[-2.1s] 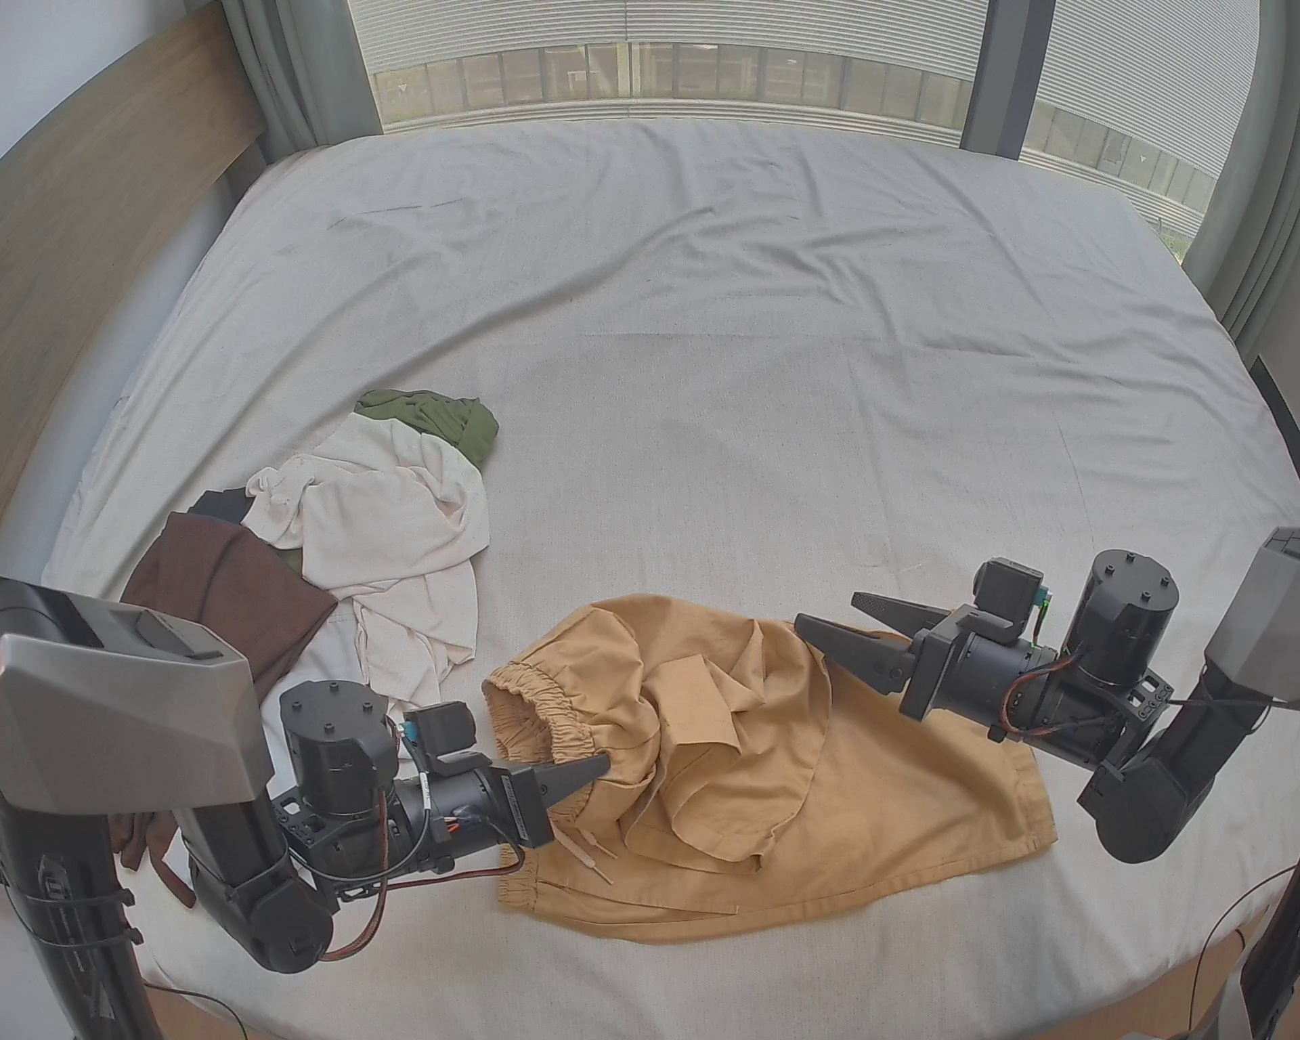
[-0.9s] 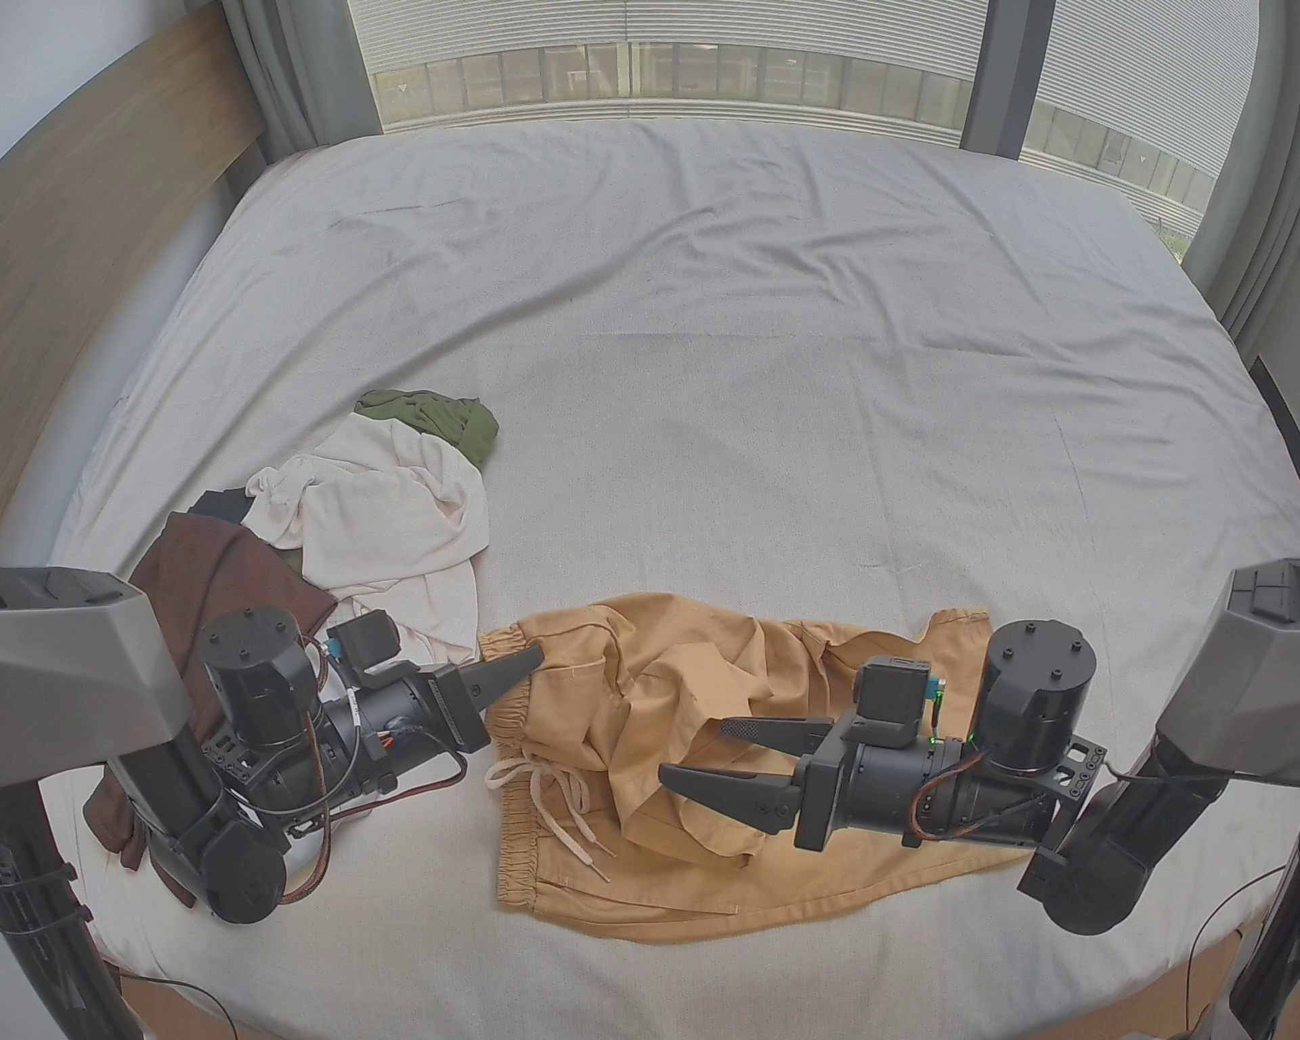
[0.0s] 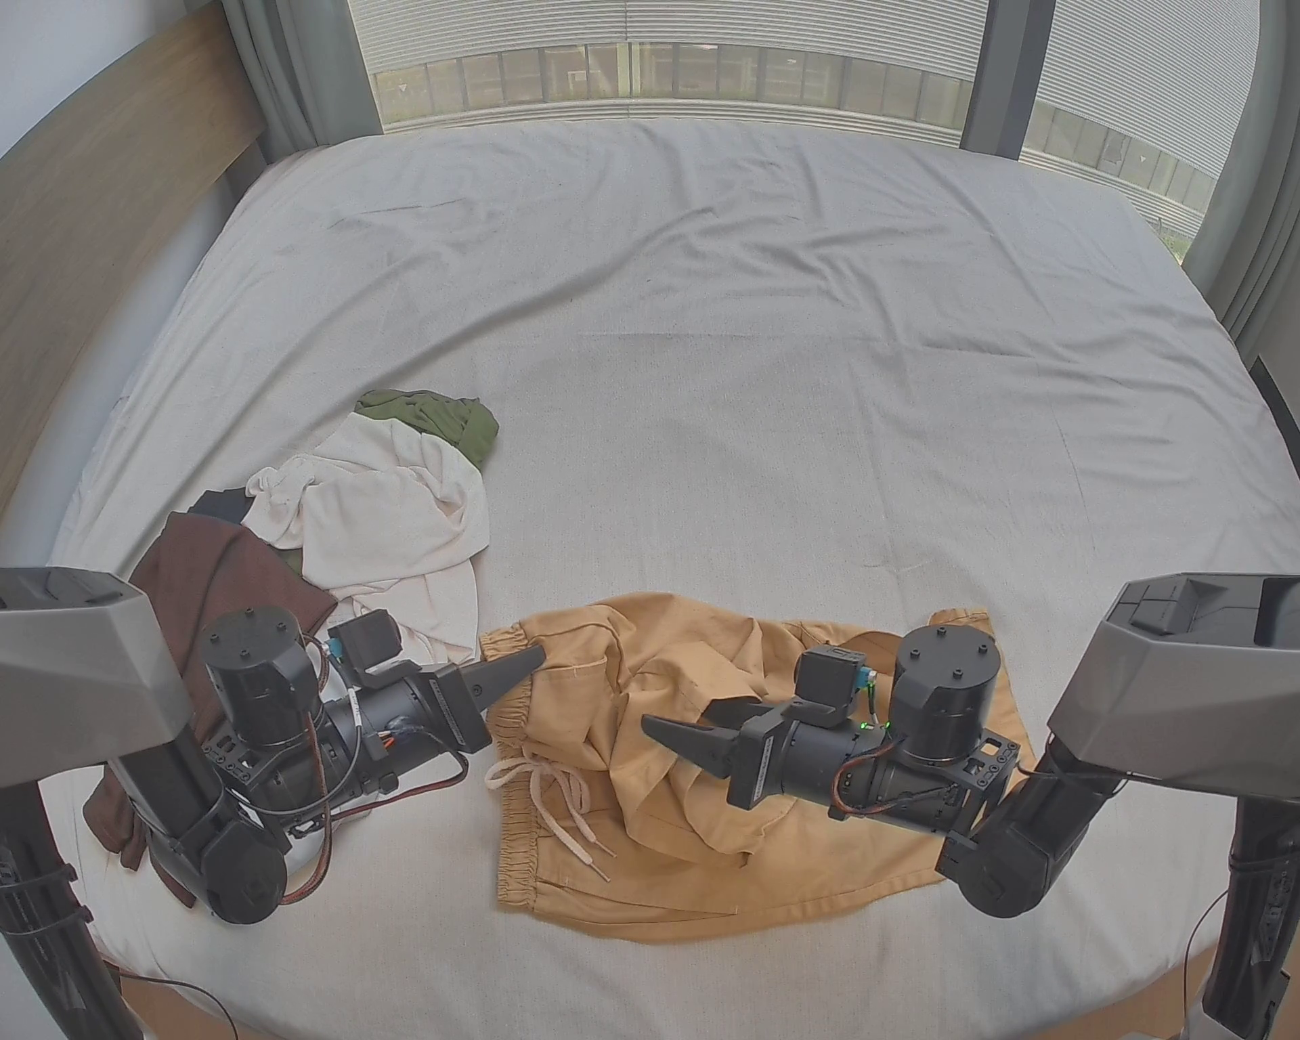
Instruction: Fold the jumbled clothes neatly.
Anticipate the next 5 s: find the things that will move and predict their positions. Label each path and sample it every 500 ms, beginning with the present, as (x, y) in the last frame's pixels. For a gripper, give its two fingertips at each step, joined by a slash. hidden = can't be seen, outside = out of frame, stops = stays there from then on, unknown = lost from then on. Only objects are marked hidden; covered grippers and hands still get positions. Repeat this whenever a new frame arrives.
tan drawstring shorts: (747, 766) (747, 766) (747, 766) (747, 766) (747, 766) (747, 766) (747, 766) (747, 766) (729, 741) (711, 716) (693, 691)
robot's left gripper: (535, 652)/(539, 651) (535, 653)/(539, 652) (535, 653)/(539, 652) (536, 652)/(540, 651) (539, 654)/(543, 654) (539, 654)/(543, 653) (539, 653)/(543, 652) (537, 650)/(541, 650) (511, 580)/(515, 579) (445, 494)/(448, 493) (399, 457)/(402, 456)
robot's right gripper: (645, 714)/(693, 694) (744, 648)/(747, 647) (819, 693)/(822, 692) (749, 694)/(787, 685) (686, 679)/(741, 664) (638, 678)/(697, 662) (653, 680)/(673, 673) (668, 661)/(671, 660) (742, 582)/(744, 581) (829, 536)/(831, 536) (886, 492)/(888, 492)

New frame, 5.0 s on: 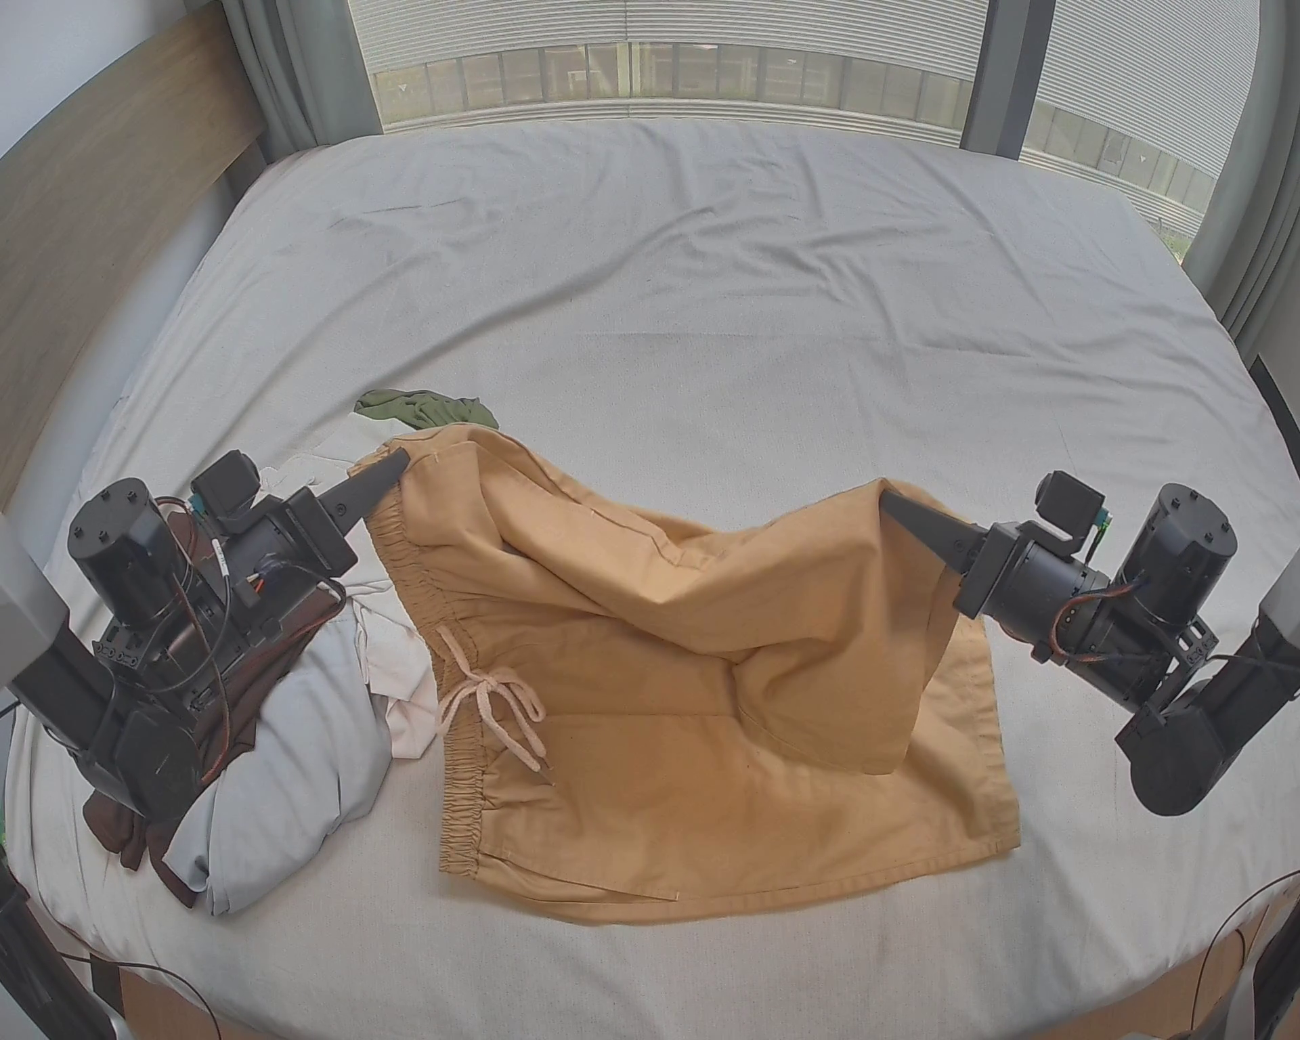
tan drawstring shorts: (693, 691) (697, 675) (703, 658) (710, 640) (716, 634) (717, 633) (714, 630) (709, 622) (707, 622) (701, 618) (695, 620)
robot's left gripper: (399, 457)/(402, 456) (397, 476)/(400, 474) (404, 512)/(408, 512) (401, 509)/(404, 508) (390, 511)/(393, 510) (387, 511)/(390, 510) (388, 498)/(391, 497) (388, 488)/(392, 487) (395, 489)/(400, 488) (395, 455)/(399, 454) (396, 452)/(400, 451)
robot's right gripper: (886, 492)/(888, 492) (931, 443)/(933, 443) (958, 411)/(960, 412) (988, 376)/(989, 377) (1026, 368)/(1027, 369) (1037, 366)/(1039, 367) (1024, 371)/(1025, 372) (1007, 348)/(1008, 349) (974, 339)/(975, 340) (935, 328)/(937, 329) (908, 341)/(910, 342)

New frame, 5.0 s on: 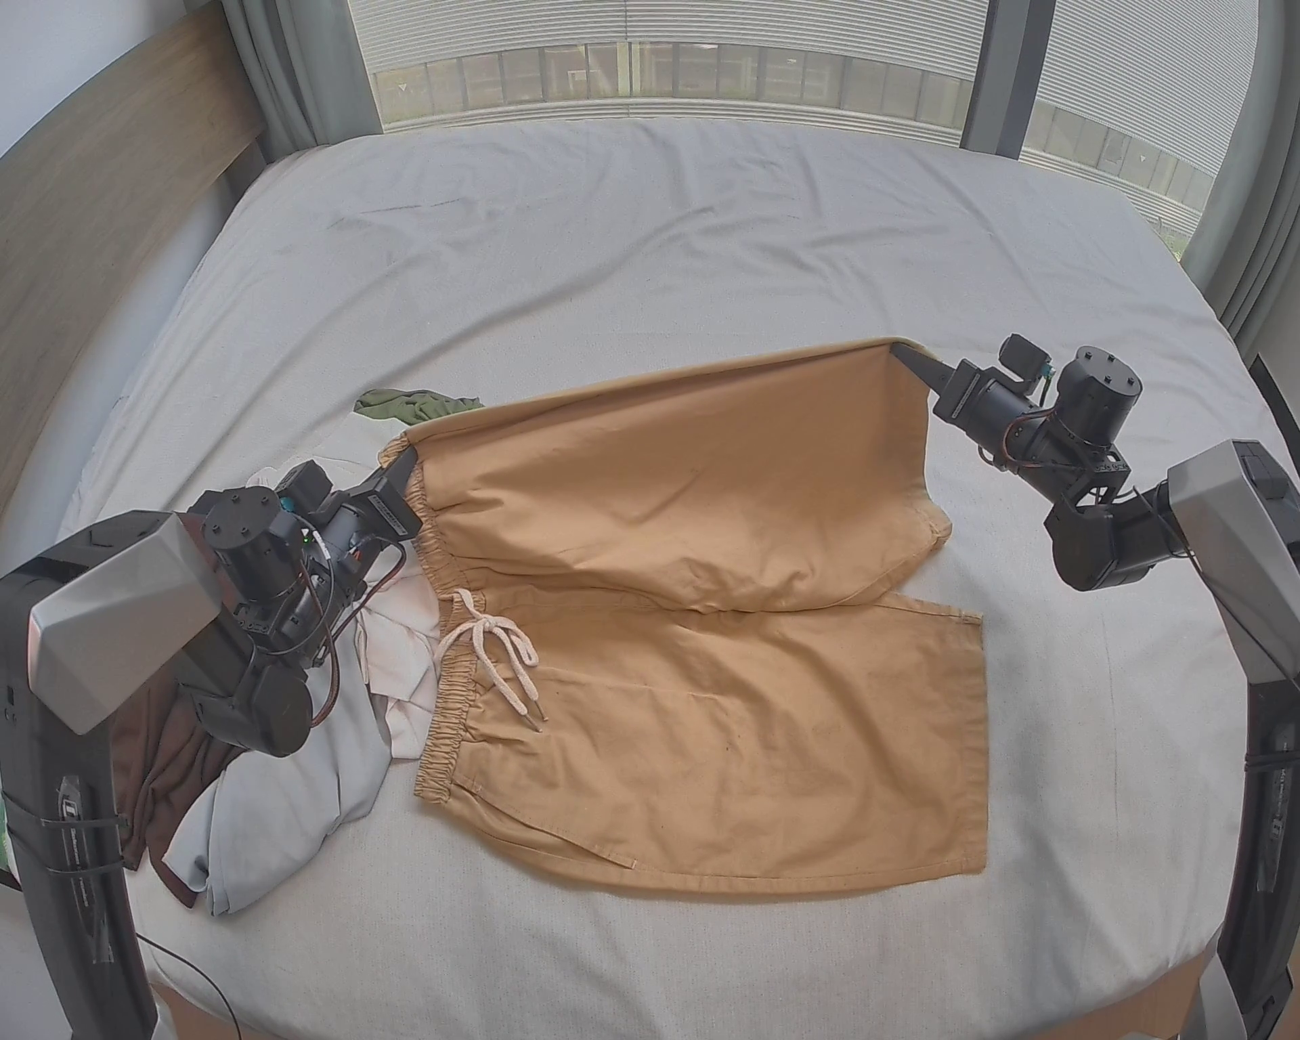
robot's left gripper: (396, 452)/(400, 451) (367, 473)/(433, 448) (353, 498)/(419, 475) (343, 539)/(396, 545) (363, 655)/(427, 700) (376, 744)/(439, 783) (400, 788)/(460, 820) (417, 777)/(478, 789) (429, 777)/(481, 784) (449, 781)/(453, 781) (415, 787)/(478, 797)
robot's right gripper: (908, 341)/(910, 342) (883, 355)/(921, 373) (917, 416)/(960, 428) (968, 432)/(1007, 436) (975, 504)/(1021, 501) (966, 535)/(1014, 530) (966, 521)/(1014, 518) (964, 514)/(1012, 510) (966, 511)/(1014, 507) (966, 520)/(1013, 516) (964, 522)/(1012, 518)

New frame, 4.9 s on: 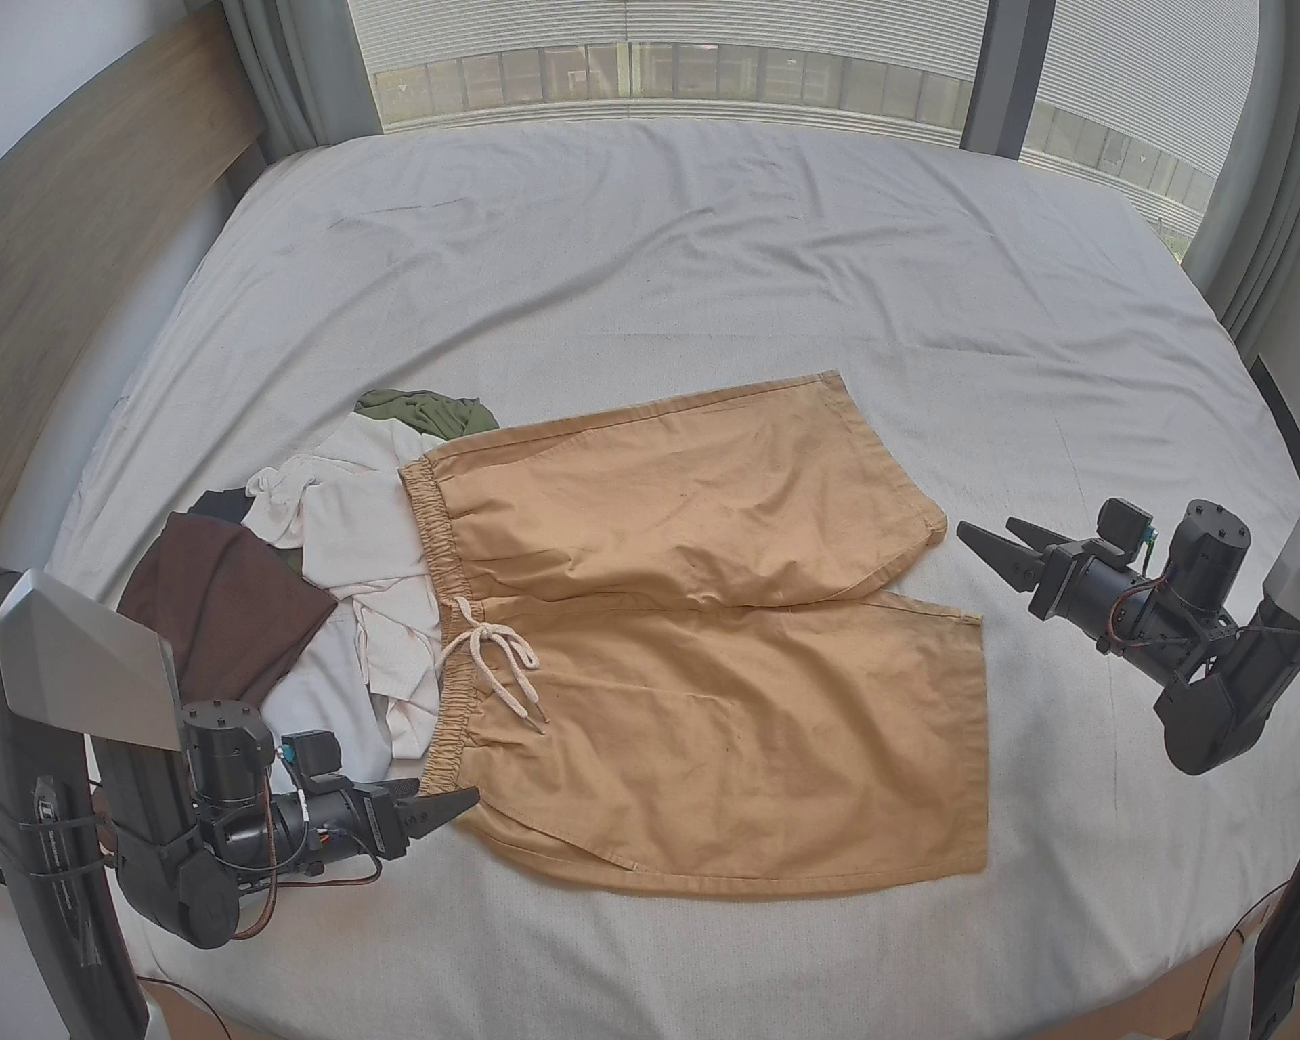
robot's left gripper: (419, 784)/(473, 793) (430, 797)/(465, 803) (446, 799)/(450, 800) stops
robot's right gripper: (965, 522)/(1013, 518) (964, 524)/(1012, 520) (965, 618)/(1015, 616) (987, 772)/(1042, 761) (976, 827)/(1032, 814) (950, 867)/(1007, 853) (932, 867)/(989, 852) (958, 863)/(961, 862) (950, 873)/(973, 865) (936, 866)/(973, 852) (958, 874)/(961, 872)

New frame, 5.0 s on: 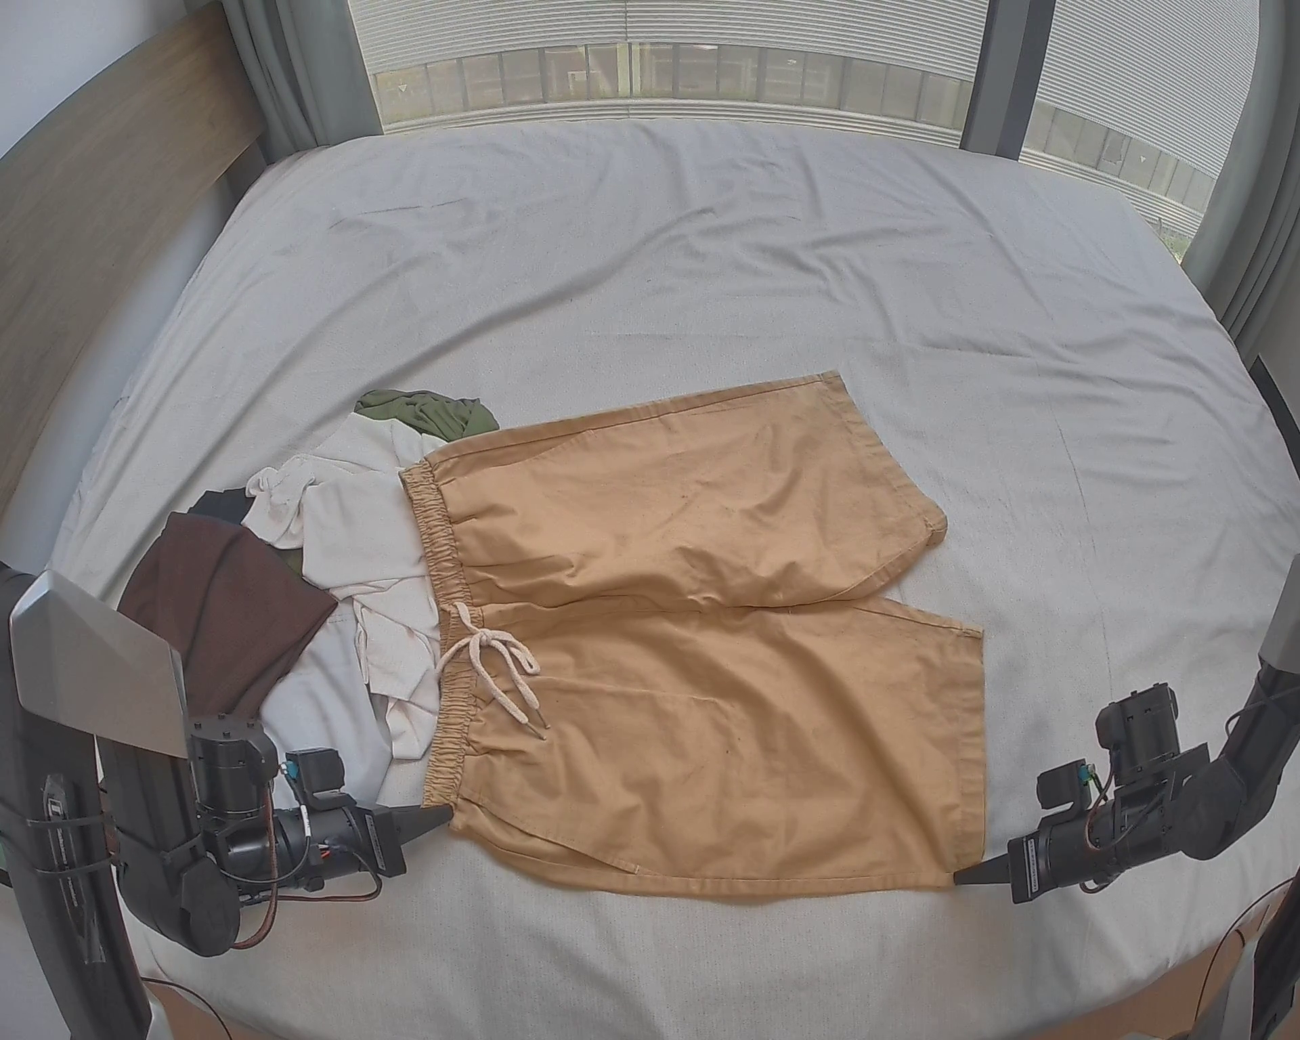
tan drawstring shorts: (695, 640) (701, 676) (703, 717) (700, 732) (696, 712) (695, 672) (703, 645) (710, 631) (709, 621) (704, 614) (698, 604)
robot's left gripper: (445, 809)/(450, 810) (436, 865)/(440, 866) (426, 915)/(430, 916) (421, 956)/(425, 958) (418, 865)/(422, 867) (415, 756)/(418, 757) (414, 752)/(417, 753) (418, 740)/(421, 740) (418, 713)/(422, 713) (416, 696)/(419, 695) (411, 683)/(414, 683)
robot's right gripper: (958, 874)/(961, 872) (976, 925)/(979, 923) (989, 964)/(992, 961) (994, 983)/(997, 980) (981, 857)/(984, 855) (988, 741)/(991, 739) (982, 647)/(984, 645) (971, 595)/(973, 594) (956, 532)/(959, 532) (943, 478)/(946, 478) (941, 429)/(944, 429)

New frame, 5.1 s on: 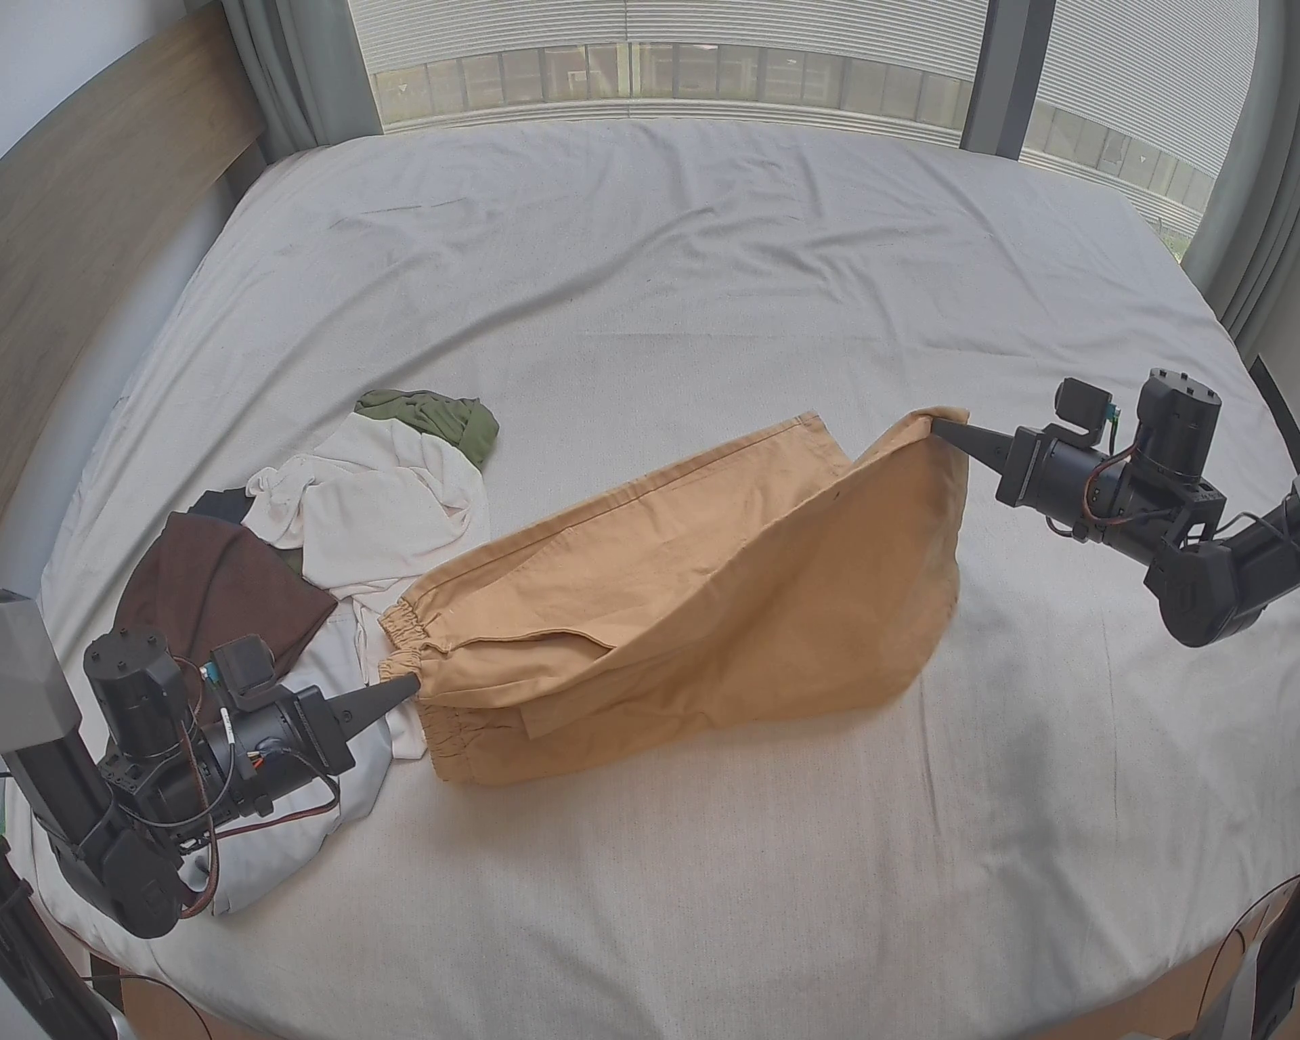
tan drawstring shorts: (697, 601) (692, 593) (682, 589) (674, 593) (668, 603) stops
robot's left gripper: (410, 682)/(414, 681) (404, 665)/(408, 664) (396, 650)/(399, 649) (393, 642)/(396, 640) (353, 628)/(401, 597) (357, 621)/(398, 587) (394, 640)/(431, 615) (405, 660)/(451, 651) stops
robot's right gripper: (938, 419)/(940, 420) (925, 385)/(928, 386) (905, 376)/(908, 377) (876, 385)/(879, 386) (848, 360)/(902, 371) (849, 420)/(906, 436) (898, 565)/(953, 572) (874, 638)/(931, 644) (848, 628)/(903, 638) (804, 613)/(851, 630) (793, 612)/(836, 634)

